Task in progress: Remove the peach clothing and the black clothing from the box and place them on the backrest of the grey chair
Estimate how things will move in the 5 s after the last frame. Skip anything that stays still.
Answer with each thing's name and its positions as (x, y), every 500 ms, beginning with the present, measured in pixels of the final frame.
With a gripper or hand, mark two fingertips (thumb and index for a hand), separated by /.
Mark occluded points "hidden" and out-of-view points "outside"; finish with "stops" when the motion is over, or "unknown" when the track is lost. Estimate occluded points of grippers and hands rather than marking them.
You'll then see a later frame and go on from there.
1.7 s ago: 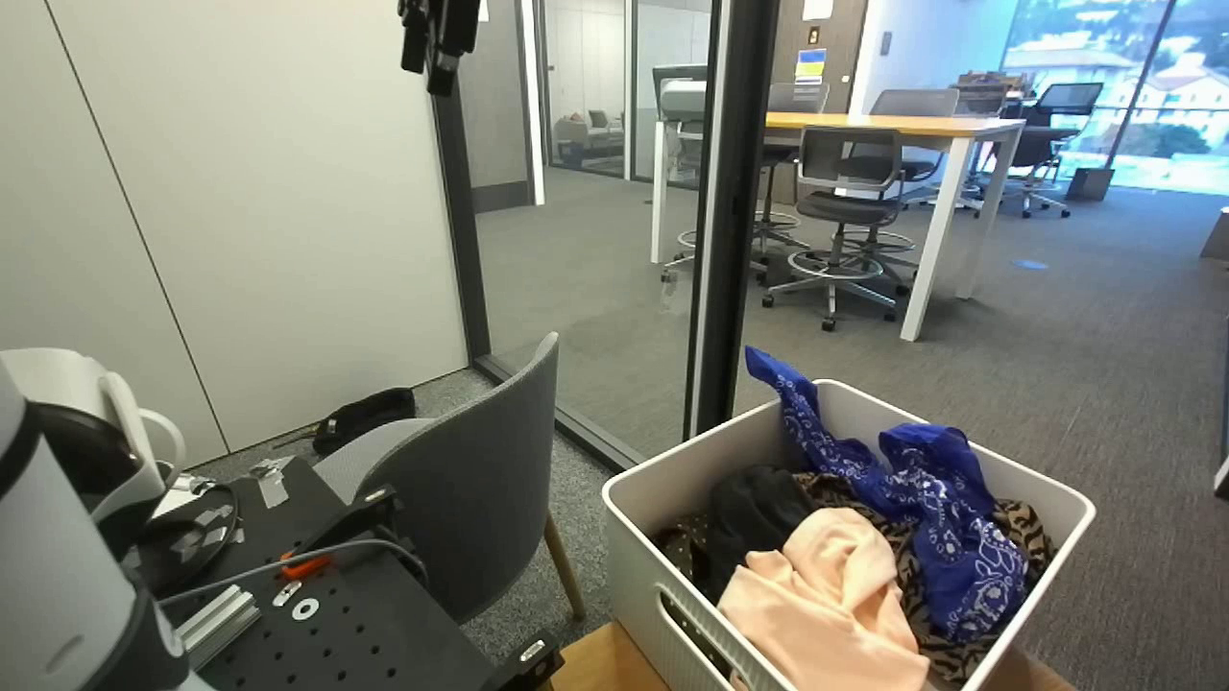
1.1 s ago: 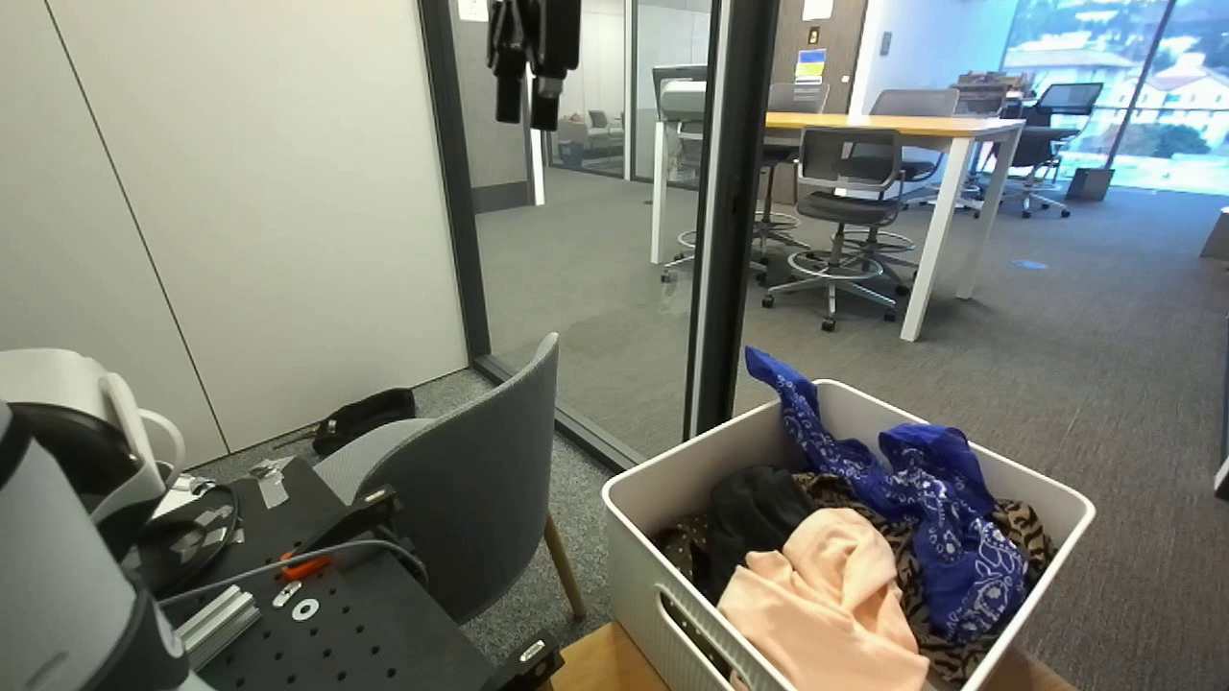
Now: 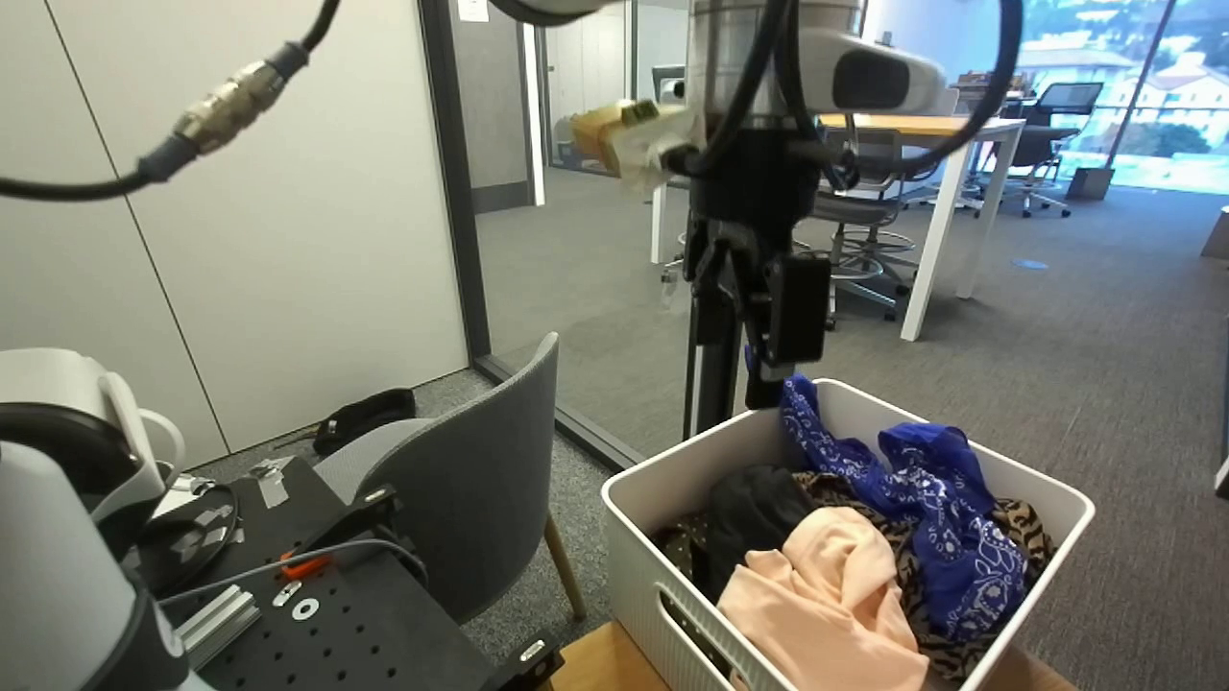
peach clothing: (822, 607) (822, 607) (822, 607) (822, 607) (822, 607) (822, 607) (822, 607) (822, 607) (820, 604) (804, 587) (745, 466)
human hand: outside (2, 248)/(21, 246) (2, 263)/(22, 261) (2, 282)/(24, 279) (2, 301)/(25, 298) (1, 300)/(19, 298) (0, 298)/(14, 297) (0, 296)/(12, 294) outside outside outside
gripper: (764, 404)/(710, 347) (766, 532)/(722, 458) (787, 606)/(755, 522) (780, 656)/(756, 568) (789, 671)/(764, 581) (789, 673)/(765, 582) (782, 661)/(767, 604) (776, 635)/(774, 628) (773, 630)/(771, 623) (763, 534)/(761, 528) (710, 350)/(708, 345)

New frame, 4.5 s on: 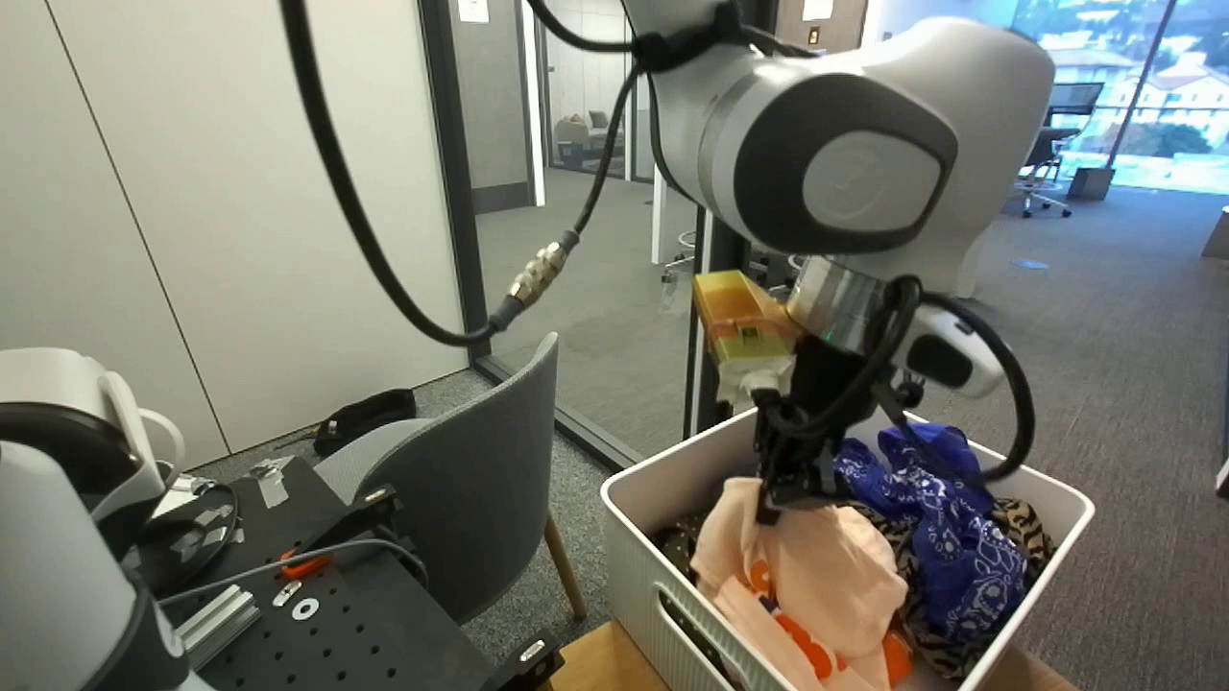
peach clothing: (803, 585) (738, 456) (630, 301) (514, 194) (478, 225) (463, 268) (497, 263) (531, 258) (545, 268) (530, 298) (505, 308)
gripper: (762, 523)/(760, 517) (704, 337)/(702, 333) (603, 157)/(601, 155) (503, 48)/(501, 46) (451, 92)/(448, 91) (454, 160)/(451, 158) (484, 155)/(482, 154) (524, 122)/(521, 121) (537, 133)/(535, 132) (526, 174)/(524, 173) (489, 202)/(487, 201)

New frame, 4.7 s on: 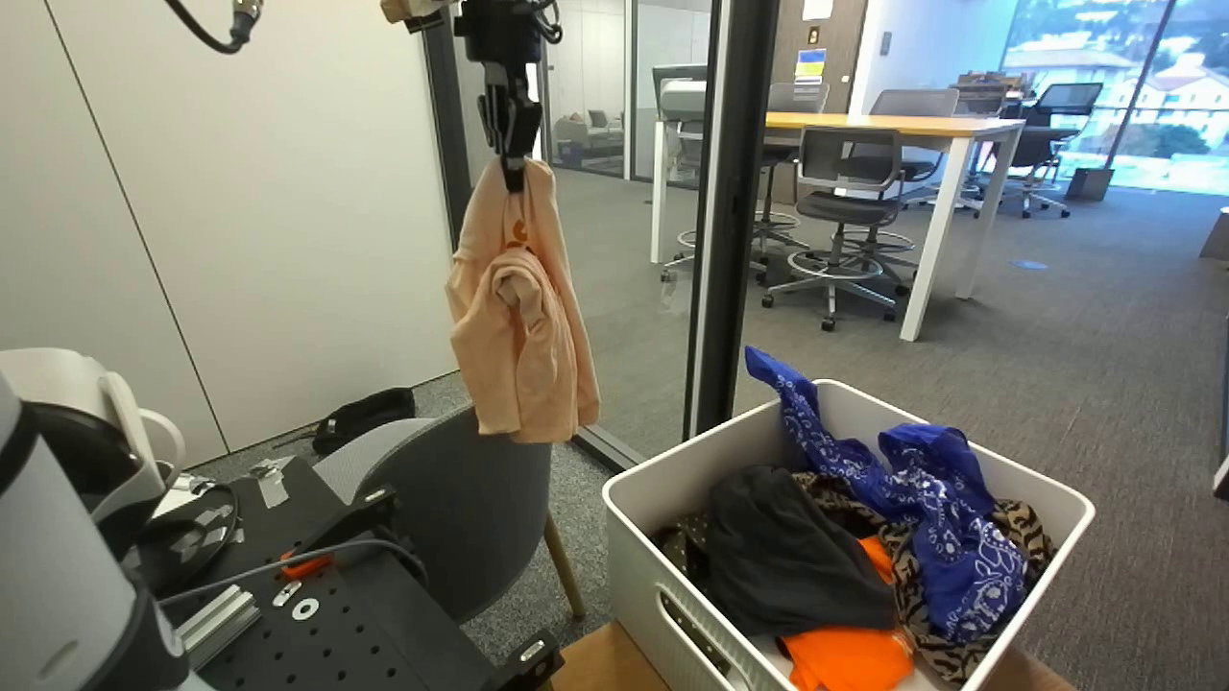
peach clothing: (522, 313) (490, 303) (457, 294) (464, 294) (473, 314) (487, 320) (498, 318) (501, 326) (494, 341) (485, 345) (486, 351)
gripper: (516, 191)/(514, 190) (463, 195)/(461, 194) (433, 164)/(431, 163) (436, 167)/(435, 166) (453, 200)/(452, 199) (487, 216)/(486, 216) (509, 207)/(507, 208) (508, 211)/(506, 211) (489, 246)/(487, 247) (465, 252)/(464, 252) (460, 240)/(458, 240)

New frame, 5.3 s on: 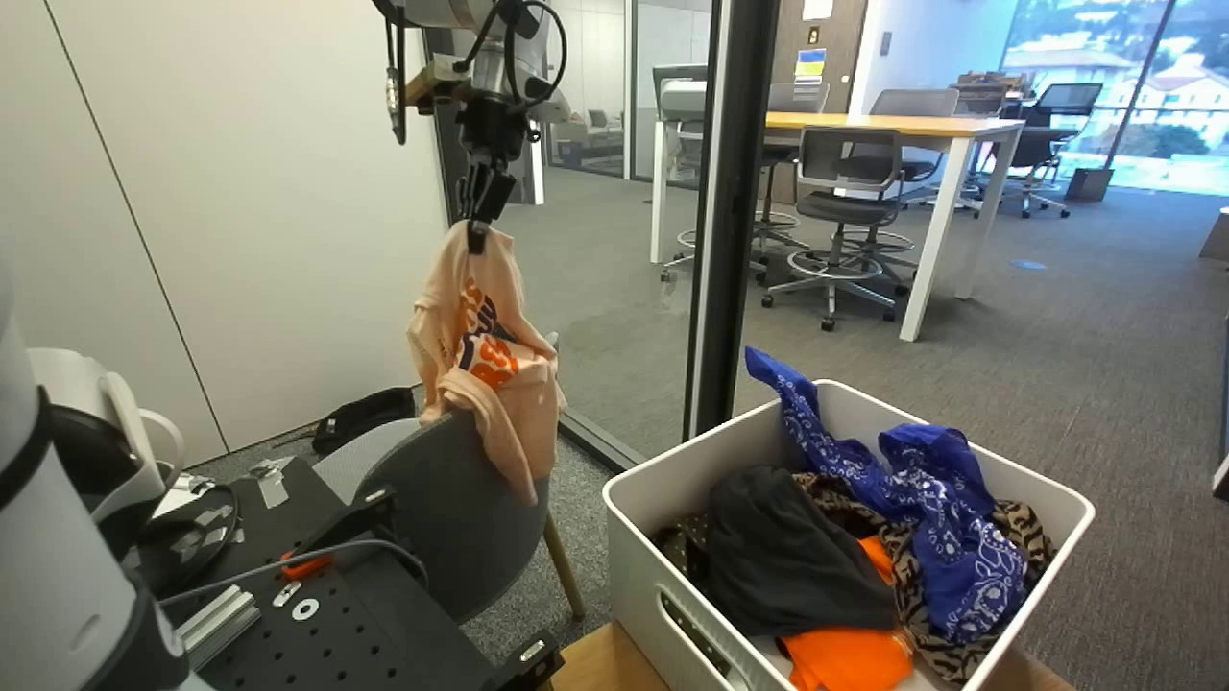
peach clothing: (490, 357) (503, 386) (509, 406) (505, 416) (503, 430) (505, 440) (508, 449) stops
gripper: (475, 253)/(473, 253) (503, 271)/(501, 271) (511, 293)/(509, 293) (508, 298)/(507, 298) (504, 309)/(500, 309) (512, 303)/(493, 304) (536, 263)/(510, 269) (606, 192)/(573, 206) (733, 211)/(685, 208) (805, 325)/(771, 281) (802, 439)/(786, 379)

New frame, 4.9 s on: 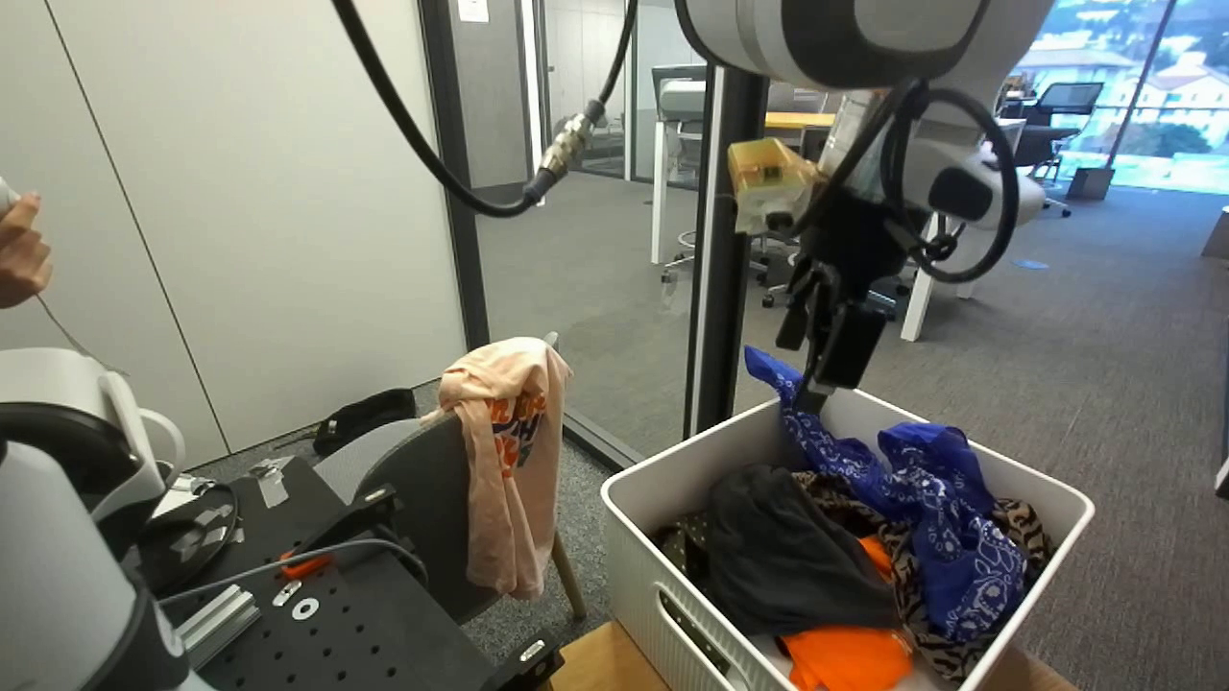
black clothing: (787, 557) (787, 557) (788, 560) (789, 564) (789, 567) (789, 568) (790, 567) (792, 566) (789, 555) (759, 481) (729, 408)
white VR controller: (4, 198) (29, 270) (39, 289) (48, 305) (52, 314) (53, 316) (54, 316) (49, 308) (37, 290) hidden hidden
human hand: (2, 198)/(37, 198) (7, 250)/(90, 268) (19, 269)/(107, 288) (31, 286)/(120, 305) (38, 295)/(127, 314) (39, 297)/(128, 316) (40, 297)/(126, 317) (33, 288)/(117, 310) (15, 267)/(100, 292) outside outside
gripper: (806, 411)/(787, 353) (775, 509)/(768, 446) (764, 579)/(760, 513) (797, 615)/(793, 545) (803, 620)/(800, 550) (804, 623)/(801, 553) (805, 623)/(802, 555) (806, 606)/(805, 573) (805, 592)/(805, 583) (790, 534)/(789, 525) (742, 382)/(740, 375)

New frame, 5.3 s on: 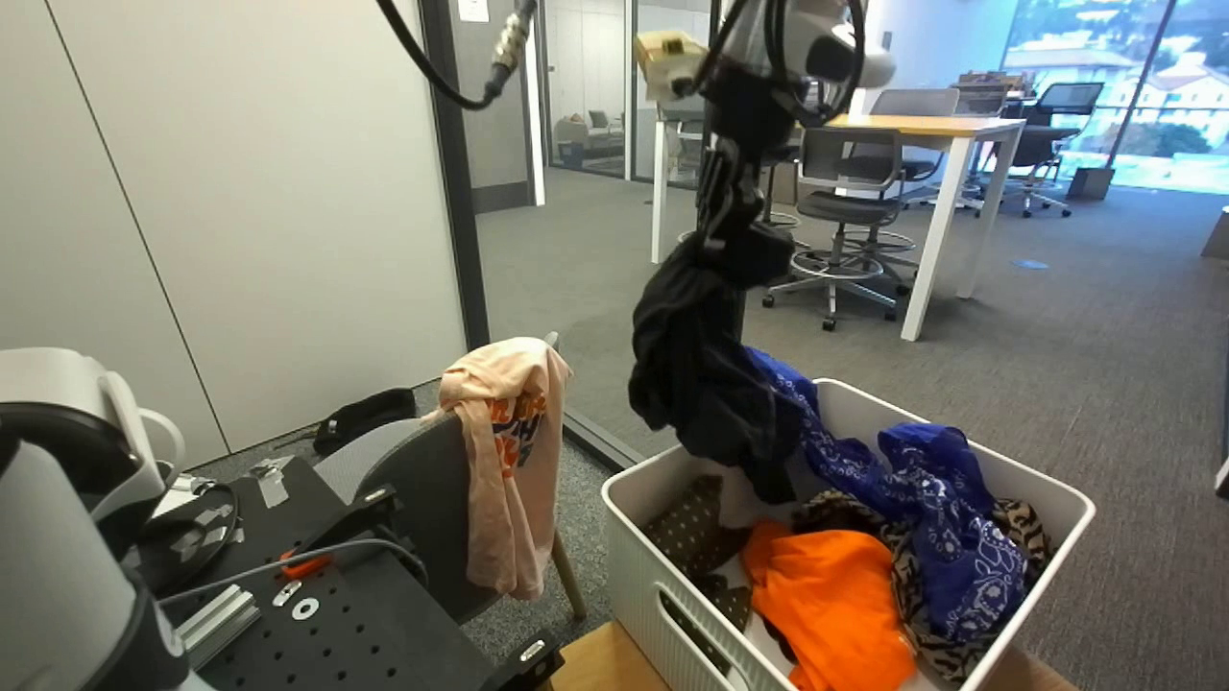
black clothing: (709, 359) (609, 226) (524, 186) (449, 193) (463, 231) (484, 270) (511, 293) (540, 300) (559, 313) (562, 349) (561, 365)
white VR controller: hidden hidden hidden hidden hidden hidden hidden (17, 50) (56, 117) (83, 166) (88, 176)
human hand: outside outside outside outside outside outside (2, 46)/(23, 61) (12, 55)/(61, 75) (48, 117)/(111, 146) (75, 167)/(131, 194) (80, 178)/(136, 204)
gripper: (704, 267)/(702, 262) (615, 134)/(612, 130) (526, 77)/(522, 75) (445, 94)/(441, 92) (440, 120)/(436, 118) (492, 184)/(488, 182) (537, 245)/(533, 243) (573, 260)/(569, 258) (607, 292)/(603, 289) (611, 353)/(607, 349) (606, 386)/(602, 383)

